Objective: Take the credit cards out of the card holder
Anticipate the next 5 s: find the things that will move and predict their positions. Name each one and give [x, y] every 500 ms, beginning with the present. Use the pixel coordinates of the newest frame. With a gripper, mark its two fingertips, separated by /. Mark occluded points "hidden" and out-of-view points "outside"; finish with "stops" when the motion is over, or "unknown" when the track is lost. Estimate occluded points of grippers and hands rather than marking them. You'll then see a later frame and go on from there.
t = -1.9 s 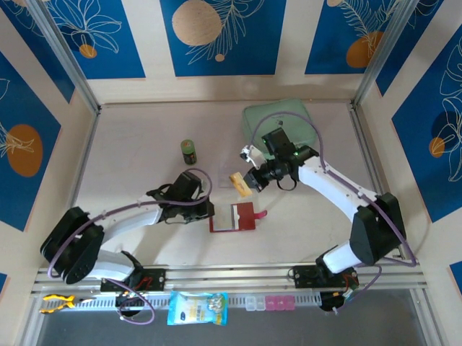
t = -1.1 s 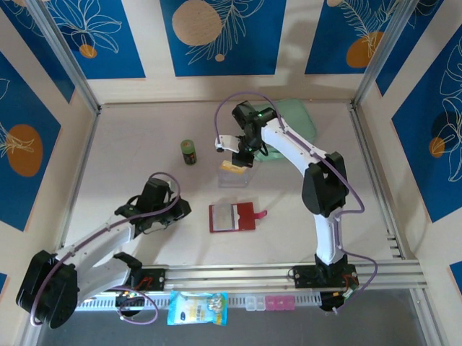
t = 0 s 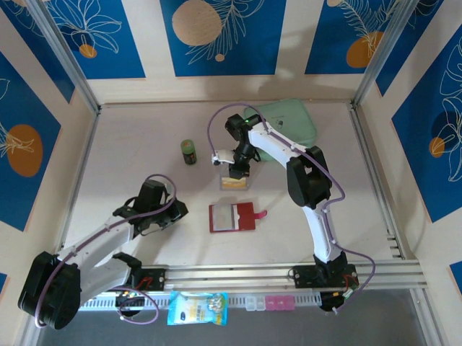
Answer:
robot's left gripper: [184, 212]/[186, 211] [186, 212]/[188, 210] [196, 211]/[198, 209] [210, 212]/[211, 212] [212, 218]/[212, 218] [211, 219]/[211, 219] stops
robot's right gripper: [234, 179]/[234, 179] [234, 180]/[234, 175] [232, 171]/[234, 166] [228, 191]/[232, 189] [230, 202]/[233, 202] [226, 209]/[235, 211] [223, 211]/[231, 212] [222, 215]/[230, 217] [223, 215]/[228, 216] [225, 216]/[230, 217] [227, 217]/[232, 217]

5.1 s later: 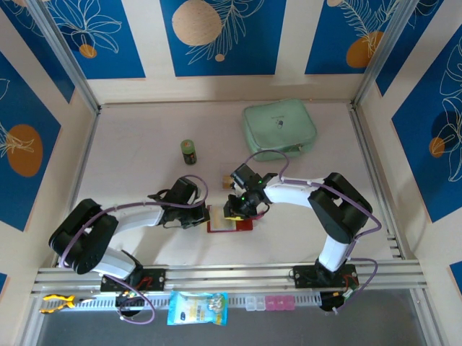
robot's left gripper: [208, 219]/[208, 219] [207, 216]/[208, 216] [213, 213]/[217, 212] [217, 215]/[220, 213] [222, 213]/[225, 211] [228, 209]/[234, 206] [235, 210]/[243, 206] [239, 208]/[246, 204] [224, 210]/[231, 206] [209, 217]/[215, 214] [213, 218]/[214, 218]
robot's right gripper: [227, 217]/[233, 217] [229, 217]/[233, 218] [231, 218]/[233, 218] [232, 218]/[234, 218] [233, 218]/[235, 218] [242, 209]/[245, 209] [253, 208]/[257, 209] [254, 209]/[258, 210] [241, 210]/[245, 211] [230, 214]/[234, 215] [227, 214]/[231, 215]

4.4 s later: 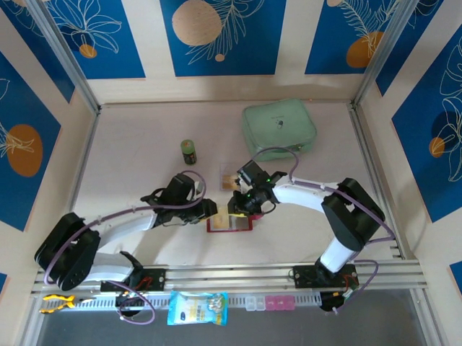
robot's left gripper: [210, 215]/[217, 212] [212, 218]/[214, 217] [212, 220]/[214, 219] [212, 220]/[213, 220] [212, 220]/[213, 220] [212, 221]/[213, 220] [214, 216]/[215, 215] [217, 214]/[217, 214] [216, 217]/[216, 217] stops

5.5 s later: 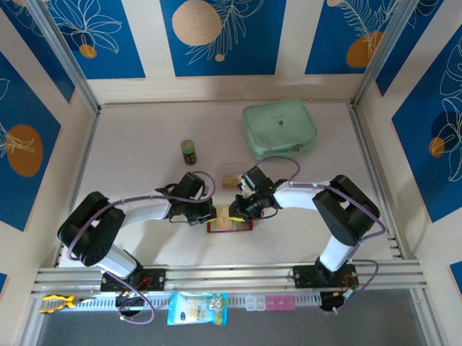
gold credit card: [224, 218] [224, 218] [225, 217] [231, 216] [236, 216] [238, 216] [239, 210] [238, 200] [237, 188] [236, 177] [235, 181]
robot's right gripper: [231, 216]/[233, 217] [231, 216]/[233, 217] [232, 216]/[232, 216] [241, 213]/[242, 213] [245, 213]/[245, 213] [240, 215]/[242, 216] [242, 212]/[242, 212] [241, 194]/[241, 194] [238, 177]/[239, 177] [241, 173]/[241, 172] [242, 176]/[242, 173]

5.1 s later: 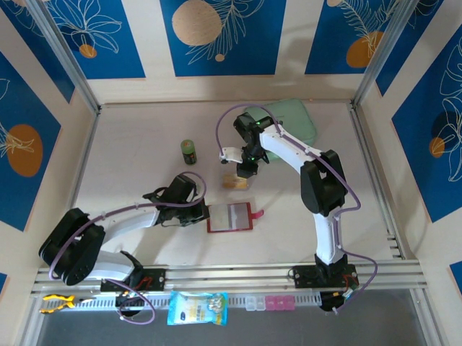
robot's right gripper: [242, 176]/[242, 173] [235, 175]/[236, 173] [231, 204]/[232, 204] [230, 206]/[233, 206] [225, 213]/[231, 214] [220, 214]/[226, 216] [222, 215]/[228, 216] [224, 216]/[230, 217] [222, 214]/[227, 215] [224, 215]/[229, 216] [228, 216]/[233, 217]

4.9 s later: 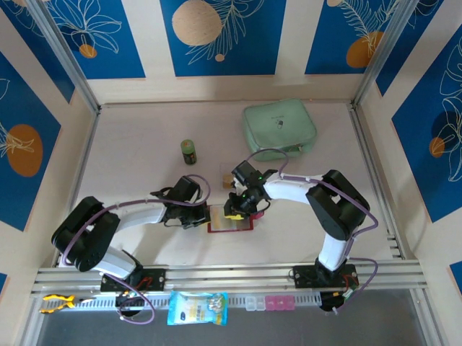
robot's left gripper: [208, 220]/[208, 220] [208, 214]/[209, 214] [213, 213]/[217, 211] [218, 215]/[222, 213] [222, 215]/[225, 213] [231, 207]/[234, 206] [240, 208]/[244, 206] [239, 207]/[245, 205] [218, 208]/[223, 206] [210, 216]/[214, 214] [210, 217]/[212, 215]
robot's right gripper: [228, 216]/[233, 217] [229, 216]/[233, 217] [228, 216]/[233, 217] [228, 216]/[233, 217] [229, 212]/[234, 214] [240, 200]/[246, 203] [249, 203]/[255, 205] [250, 203]/[255, 205] [237, 206]/[243, 208] [227, 210]/[232, 211] [226, 211]/[232, 213]

